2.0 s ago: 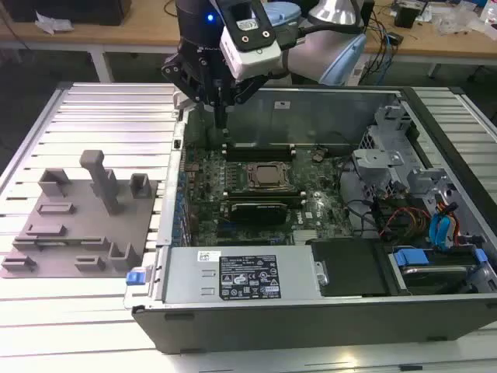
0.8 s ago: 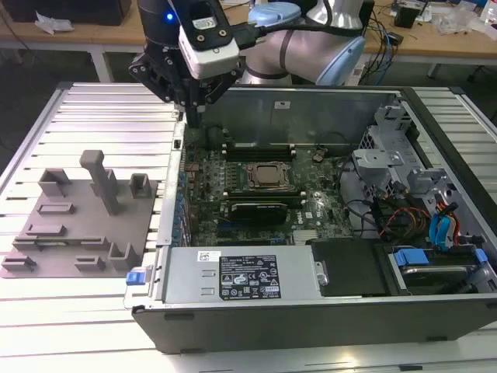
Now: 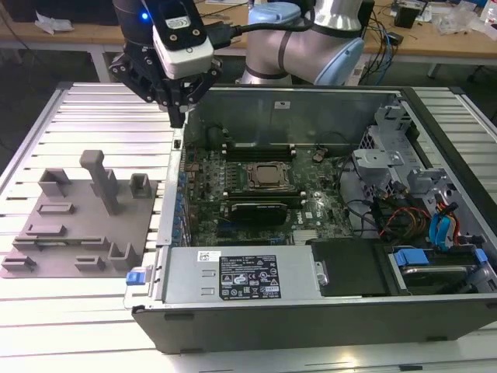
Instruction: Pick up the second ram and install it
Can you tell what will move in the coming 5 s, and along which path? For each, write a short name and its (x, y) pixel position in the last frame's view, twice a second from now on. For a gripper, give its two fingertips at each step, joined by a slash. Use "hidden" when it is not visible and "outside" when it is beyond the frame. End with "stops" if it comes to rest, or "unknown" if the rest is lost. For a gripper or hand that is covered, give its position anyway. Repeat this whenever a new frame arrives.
black two-finger gripper: (175, 127)/(179, 127) (169, 127)/(173, 127) (163, 127)/(167, 127) (151, 127)/(155, 127) (142, 127)/(146, 127) (130, 127)/(134, 127) (120, 127)/(123, 127) (107, 127)/(111, 127) (94, 127)/(98, 127) (83, 127)/(87, 127) (73, 127)/(77, 127)

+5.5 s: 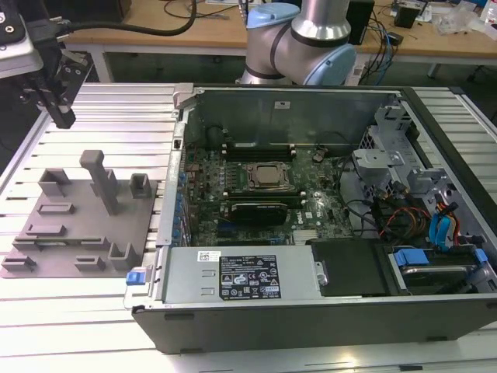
black two-finger gripper: (64, 127)/(68, 127) (60, 127)/(64, 127) (52, 128)/(56, 128) (40, 131)/(43, 131) (27, 134)/(30, 134) (15, 137)/(19, 137) (11, 145)/(15, 145) (13, 149)/(17, 149) (18, 152)/(22, 152) (24, 155)/(28, 155) (24, 155)/(28, 155)

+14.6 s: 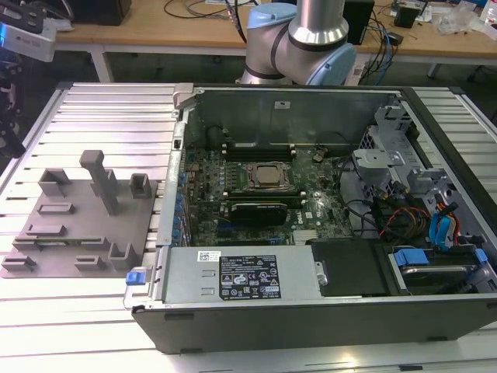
black two-finger gripper: (18, 156)/(20, 153) (17, 156)/(20, 153) (17, 156)/(19, 153) (16, 157)/(19, 154) (15, 160)/(19, 153) (15, 162)/(20, 153) (14, 165)/(21, 153) (14, 168)/(22, 154) (15, 173)/(24, 159) (17, 178)/(26, 164) (18, 182)/(28, 168)

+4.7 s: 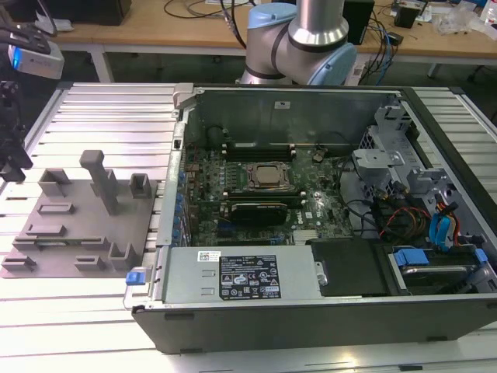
black two-finger gripper: (17, 180)/(26, 166) (19, 184)/(28, 170) (21, 187)/(31, 173) (24, 191)/(33, 177) (27, 196)/(35, 182) (28, 199)/(37, 185) (30, 202)/(39, 188) (32, 205)/(41, 191) (34, 207)/(42, 193) (35, 210)/(43, 196) (37, 212)/(45, 198)

